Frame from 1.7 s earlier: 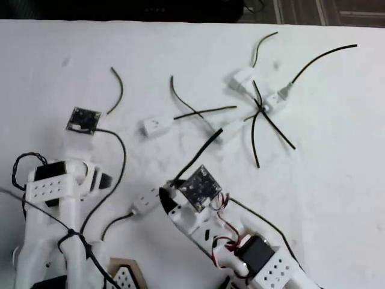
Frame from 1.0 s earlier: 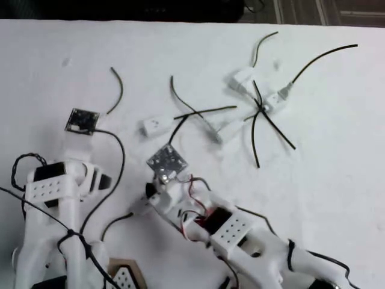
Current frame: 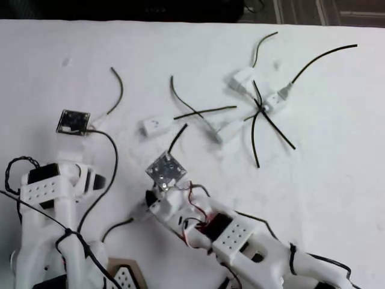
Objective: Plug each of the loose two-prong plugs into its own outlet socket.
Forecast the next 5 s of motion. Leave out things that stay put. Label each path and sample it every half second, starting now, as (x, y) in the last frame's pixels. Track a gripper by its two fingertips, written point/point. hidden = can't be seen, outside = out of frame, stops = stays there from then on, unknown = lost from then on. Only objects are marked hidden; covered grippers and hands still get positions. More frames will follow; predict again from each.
white two-prong plug with black cord: (157, 192) (154, 193) (152, 195) (154, 197) (153, 202) (150, 208) (165, 198) (167, 194) stops
white outlet socket with curved black cord: (146, 208) (146, 210) (146, 211) (146, 212) (143, 217) (145, 222) (145, 218) (145, 216) (146, 215) stops
left gripper: (105, 183)/(105, 178) (105, 183)/(105, 178) (105, 183)/(105, 178) (105, 183)/(105, 178) (105, 183)/(105, 178) (105, 183)/(105, 178) (105, 183)/(105, 178) (111, 195)/(111, 188) (118, 209)/(120, 200) (132, 228)/(138, 208) (146, 234)/(145, 204)
right gripper: (149, 192)/(162, 188) (147, 193)/(159, 190) (146, 194)/(158, 193) (148, 195)/(160, 195) (147, 200)/(159, 200) (145, 205)/(157, 205) (151, 209)/(167, 204) (171, 192)/(188, 187) (193, 171)/(212, 166) (213, 158)/(233, 154) (217, 157)/(238, 152)

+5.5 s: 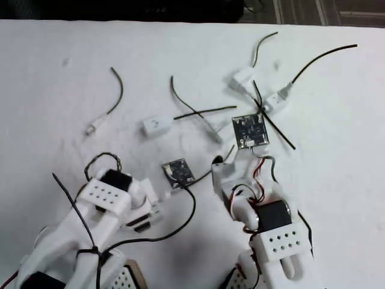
white outlet socket with curved black cord: (148, 214) (147, 206) (146, 184) (157, 171) stops
left gripper: (146, 228)/(143, 205) (147, 218)/(143, 196) (152, 193)/(143, 174) (164, 182)/(153, 161) (139, 181)/(130, 161) (112, 182)/(105, 168) (106, 183)/(99, 171) stops
right gripper: (217, 157)/(238, 152) (217, 157)/(238, 152) (217, 157)/(238, 152) (217, 157)/(238, 152) (200, 167)/(220, 161) (170, 188)/(187, 175) (158, 196)/(172, 181) (159, 196)/(171, 181) (158, 195)/(169, 180) (156, 194)/(168, 180) (155, 193)/(167, 182)

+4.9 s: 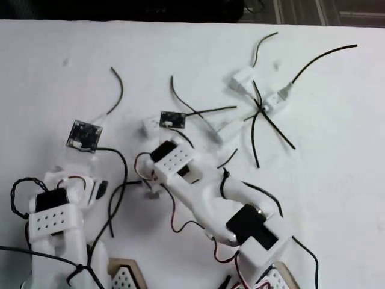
white two-prong plug with black cord: (164, 192) (164, 191) (164, 194) (164, 196) (164, 197) (164, 197) (179, 199) (233, 181) hidden hidden hidden
right gripper: (155, 193)/(167, 182) (155, 192)/(167, 182) (157, 193)/(168, 186) (159, 195)/(170, 190) (159, 196)/(170, 193) (157, 196)/(168, 193) (173, 192)/(184, 189) (218, 173)/(227, 168) (237, 178)/(245, 171) (252, 205)/(260, 196) (261, 215)/(269, 206)

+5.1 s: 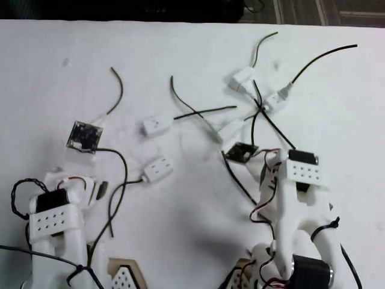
white two-prong plug with black cord: hidden hidden hidden hidden (235, 227) (235, 228) (236, 229) (238, 228) (203, 180) (169, 207) (169, 207)
right gripper: (263, 216)/(270, 207) (260, 213)/(267, 205) (248, 210)/(257, 203) (229, 190)/(239, 184) (215, 166)/(229, 160) (218, 183)/(230, 177) (218, 191)/(230, 186) (215, 187)/(227, 182) (201, 156)/(213, 150) (191, 158)/(208, 150) (196, 169)/(211, 162)

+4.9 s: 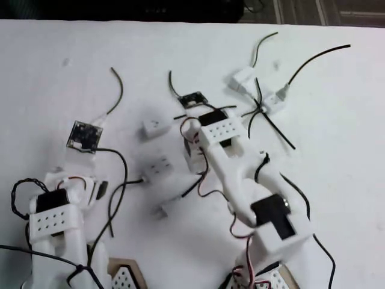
white two-prong plug with black cord: (169, 207) (175, 204) (185, 190) (189, 175) (185, 174) (185, 172) (186, 173) (186, 175) (186, 175) (187, 171) (187, 170)
right gripper: (194, 170)/(211, 162) (198, 158)/(209, 153) (190, 136)/(203, 134) (182, 135)/(197, 133) (177, 159)/(193, 153) (177, 172)/(194, 164) (177, 179)/(195, 170) (176, 184)/(194, 175) (178, 183)/(195, 175) (180, 179)/(195, 170) (173, 173)/(191, 165)

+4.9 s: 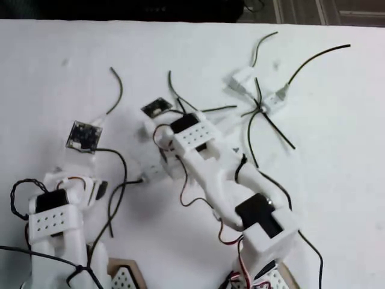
white two-prong plug with black cord: (187, 170) (189, 170) hidden hidden hidden hidden (165, 172) (180, 175) (196, 172) (178, 202) (155, 197)
left gripper: (107, 184)/(99, 172) (107, 184)/(99, 172) (107, 184)/(99, 172) (107, 184)/(99, 172) (107, 184)/(99, 172) (107, 184)/(99, 172) (107, 184)/(99, 172) (95, 169)/(82, 160) (91, 155)/(70, 148) (149, 166)/(115, 151) (158, 204)/(134, 164)
right gripper: (171, 173)/(190, 166) (181, 169)/(194, 164) (173, 177)/(185, 170) (165, 184)/(176, 176) (161, 185)/(172, 176) (160, 181)/(171, 172) (160, 179)/(171, 170) (172, 178)/(184, 170) (188, 172)/(199, 165) (170, 206)/(180, 196) (149, 201)/(158, 192)

